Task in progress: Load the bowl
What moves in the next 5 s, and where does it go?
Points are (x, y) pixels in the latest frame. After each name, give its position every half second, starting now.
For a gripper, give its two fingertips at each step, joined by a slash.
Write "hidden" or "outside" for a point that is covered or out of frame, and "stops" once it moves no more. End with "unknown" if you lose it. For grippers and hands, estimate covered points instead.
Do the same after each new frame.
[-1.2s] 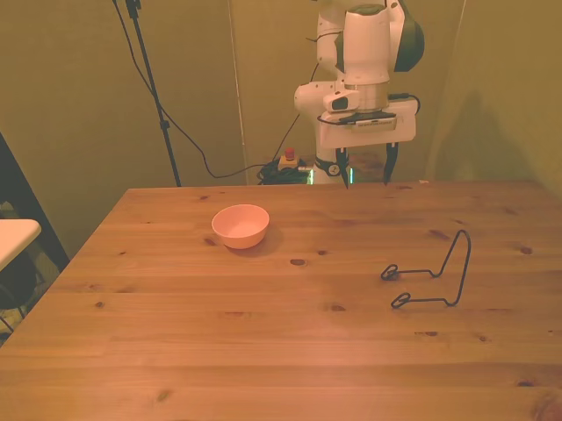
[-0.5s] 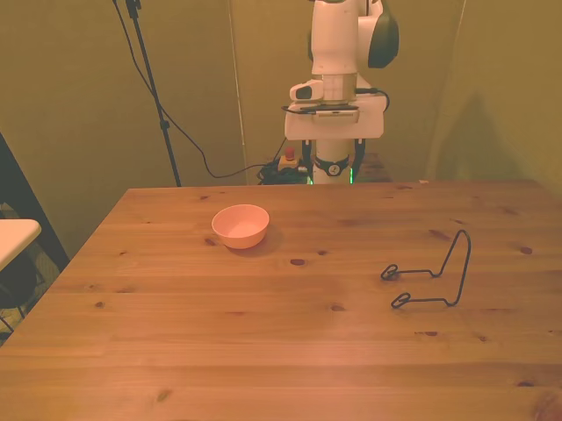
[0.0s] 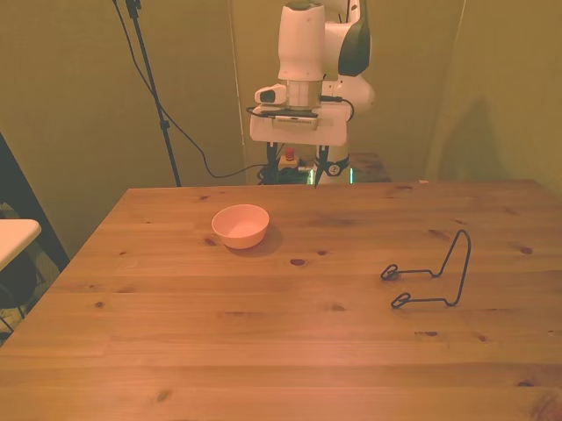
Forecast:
pink bowl: (241, 226) (241, 226) (241, 226) (241, 226) (239, 226) (236, 225) (238, 227) (277, 213) (336, 213) (396, 239) (424, 239)
gripper: (278, 180)/(313, 183) (254, 199)/(288, 205) (252, 218)/(285, 223) (249, 223)/(281, 230) (254, 228)/(274, 232) (260, 229)/(263, 230) (264, 229)/(264, 229) (308, 201)/(308, 201) (369, 199)/(369, 199) (422, 216)/(422, 216) (442, 220)/(442, 220)

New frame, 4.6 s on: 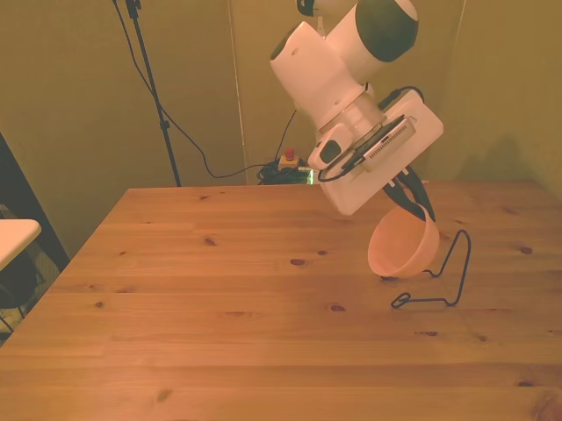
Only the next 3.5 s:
pink bowl: (403, 242) (429, 239) (432, 243) (434, 252) (432, 258) (431, 263) stops
gripper: (428, 218)/(428, 218) (445, 219)/(445, 219) (448, 216)/(448, 216) (448, 225)/(448, 225) (444, 231)/(444, 231) (444, 236)/(444, 236) (443, 236)/(444, 234) (409, 227)/(421, 210)

